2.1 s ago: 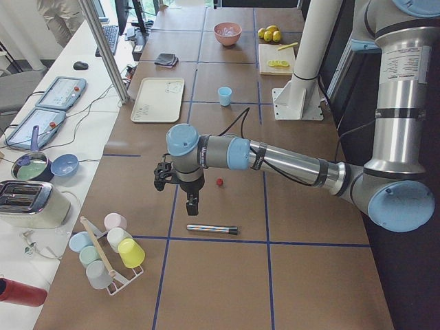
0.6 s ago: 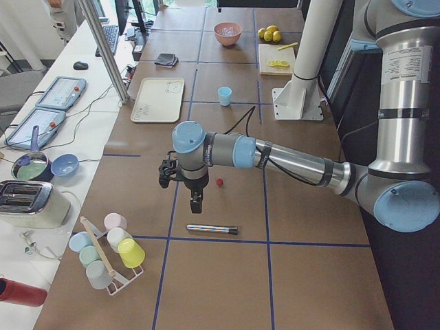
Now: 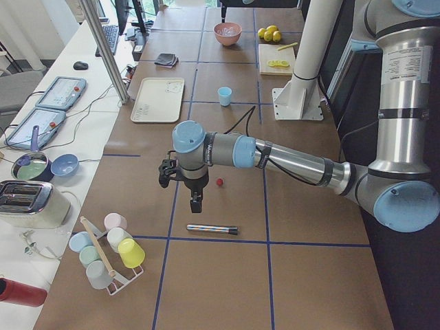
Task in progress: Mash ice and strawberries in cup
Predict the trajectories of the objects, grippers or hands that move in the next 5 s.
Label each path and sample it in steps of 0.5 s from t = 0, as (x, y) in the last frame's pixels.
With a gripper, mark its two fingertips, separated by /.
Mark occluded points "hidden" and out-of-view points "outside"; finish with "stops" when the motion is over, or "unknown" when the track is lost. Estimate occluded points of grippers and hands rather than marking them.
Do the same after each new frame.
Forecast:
robot's left gripper: (199, 211)/(201, 188) (199, 211)/(201, 188) (199, 211)/(201, 188) (199, 210)/(201, 188) (199, 211)/(201, 188) (199, 210)/(201, 187) (198, 207)/(201, 185) (198, 207)/(201, 184) (198, 206)/(201, 183) (198, 203)/(201, 180) (198, 199)/(201, 177)
robot's right gripper: (223, 26)/(224, 20) (225, 33)/(227, 27) (224, 34)/(227, 28) (224, 34)/(226, 29) (225, 33)/(226, 31) (222, 29)/(222, 27) (215, 28)/(216, 27) (218, 50)/(220, 50) (224, 78)/(225, 77) (224, 85)/(226, 85) (221, 84)/(227, 82)

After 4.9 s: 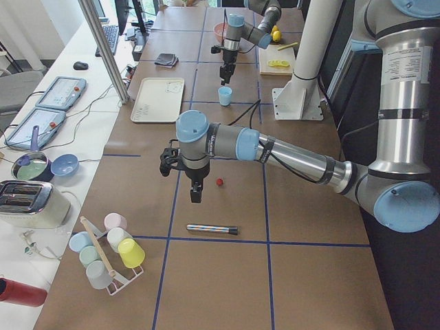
robot's left gripper: (198, 199)/(201, 177) (199, 197)/(202, 174) (199, 196)/(202, 173) (200, 194)/(203, 171) (201, 193)/(204, 170) (201, 192)/(204, 169) stops
robot's right gripper: (222, 85)/(227, 83) (213, 64)/(220, 62) (217, 37)/(222, 34) (224, 30)/(230, 25) (224, 29)/(232, 25) (224, 30)/(232, 26) (225, 32)/(233, 28) stops

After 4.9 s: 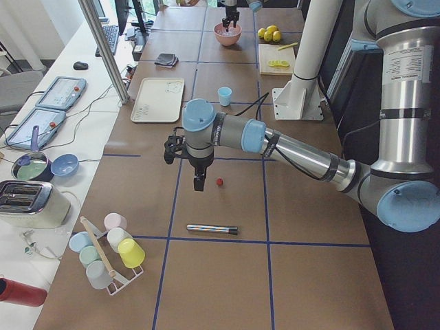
robot's right gripper: (227, 33)/(233, 29) (229, 33)/(231, 31) (227, 31)/(230, 30) (220, 31)/(222, 30) (219, 45)/(221, 44) (225, 67)/(227, 66) (226, 82)/(227, 81) (226, 84)/(228, 83) (222, 83)/(228, 79) (215, 59)/(223, 55) (216, 41)/(223, 36)

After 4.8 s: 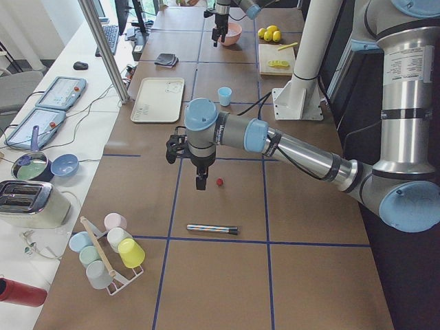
robot's right gripper: (215, 47)/(222, 43) (219, 34)/(224, 29) (221, 34)/(226, 28) (222, 35)/(227, 29) (225, 35)/(229, 31) (226, 36)/(230, 32) (227, 37)/(231, 33) (228, 37)/(230, 35) (228, 33)/(229, 31) (220, 36)/(222, 36) (219, 63)/(221, 62)

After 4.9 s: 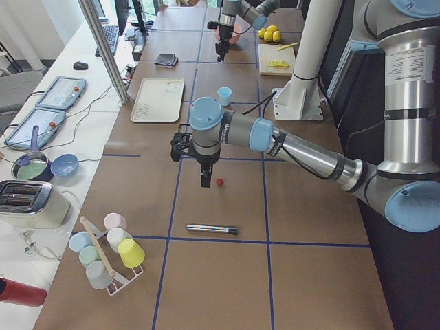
robot's left gripper: (207, 184)/(209, 162) (207, 184)/(209, 161) (207, 183)/(209, 160) (209, 178)/(210, 156) (215, 175)/(216, 158) (217, 186)/(218, 170) (219, 188)/(220, 173) (219, 190)/(220, 177) (221, 181)/(221, 176) (215, 137)/(215, 132) (222, 99)/(221, 93)
robot's right gripper: (219, 59)/(221, 58) (222, 81)/(224, 81) (223, 86)/(226, 85) (217, 76)/(225, 75) (206, 41)/(214, 40) (206, 35)/(213, 34) (206, 35)/(213, 33) (206, 35)/(213, 33) (206, 35)/(213, 33) (205, 32)/(212, 30) (205, 30)/(212, 29)

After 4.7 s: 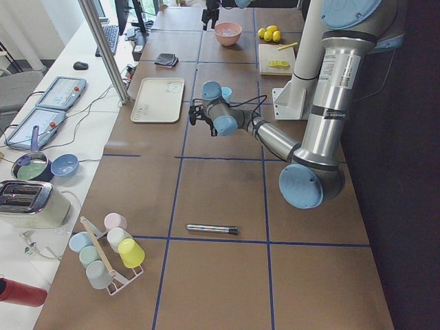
robot's left gripper: (216, 122)/(215, 117) (224, 94)/(223, 89) (229, 89)/(228, 84) (227, 89)/(227, 84) (225, 89)/(225, 84) (222, 94)/(221, 80) (209, 107)/(210, 92) (193, 143)/(196, 126) (183, 195)/(186, 177) (183, 226)/(187, 208) (188, 237)/(192, 218)

